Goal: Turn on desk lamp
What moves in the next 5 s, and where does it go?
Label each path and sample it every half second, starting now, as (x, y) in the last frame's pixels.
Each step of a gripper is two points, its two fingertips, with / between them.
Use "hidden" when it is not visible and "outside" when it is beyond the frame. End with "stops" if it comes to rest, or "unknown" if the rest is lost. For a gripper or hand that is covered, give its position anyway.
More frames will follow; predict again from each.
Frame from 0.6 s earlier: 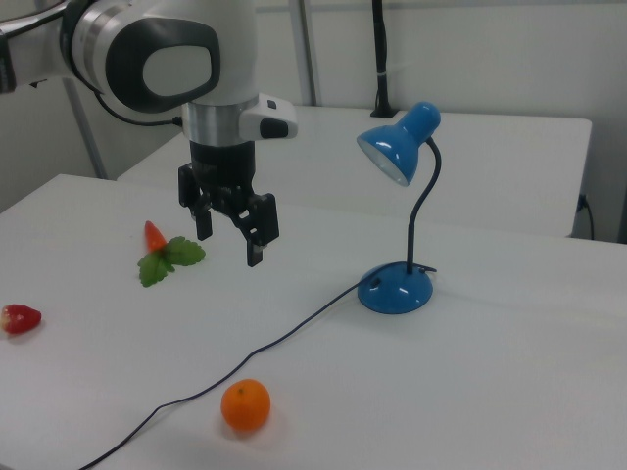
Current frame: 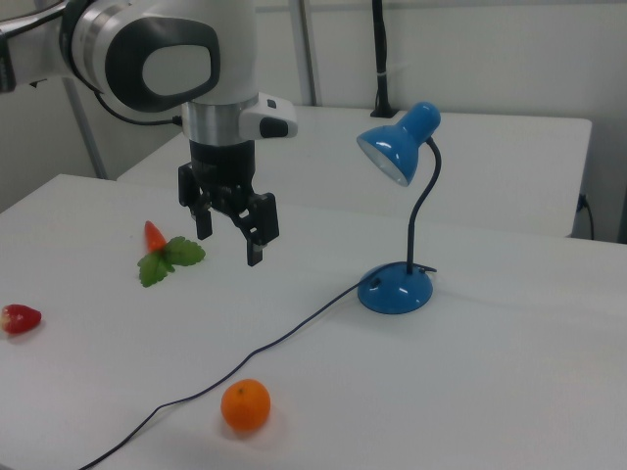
gripper: (254, 261)/(209, 238) (254, 260)/(210, 237) (236, 259)/(229, 255) (250, 247)/(248, 246) (287, 240)/(285, 239) (324, 250)/(323, 250) (330, 255)/(329, 254) (341, 264)/(341, 264) (358, 266)/(358, 266) (367, 278)/(366, 278) (374, 277)/(374, 277)

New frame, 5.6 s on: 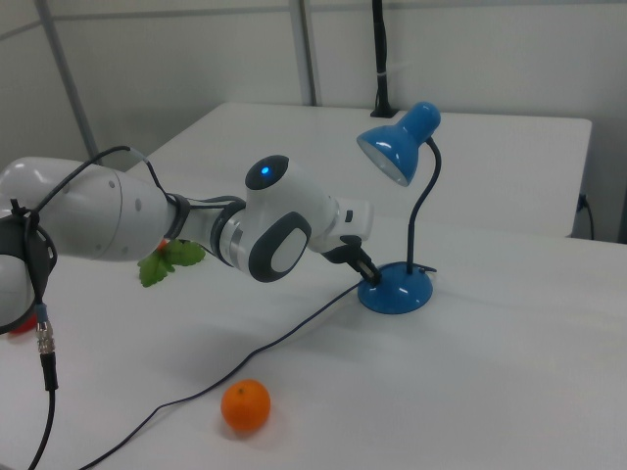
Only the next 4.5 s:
gripper: (377, 277)/(377, 277) (378, 278)/(377, 277) (380, 274)/(379, 273) (380, 272)/(380, 272) (373, 268)/(373, 267) (337, 265)/(337, 265) (274, 258)/(272, 256) (266, 250)/(235, 233) (250, 233)/(209, 212) (240, 238)/(198, 217)

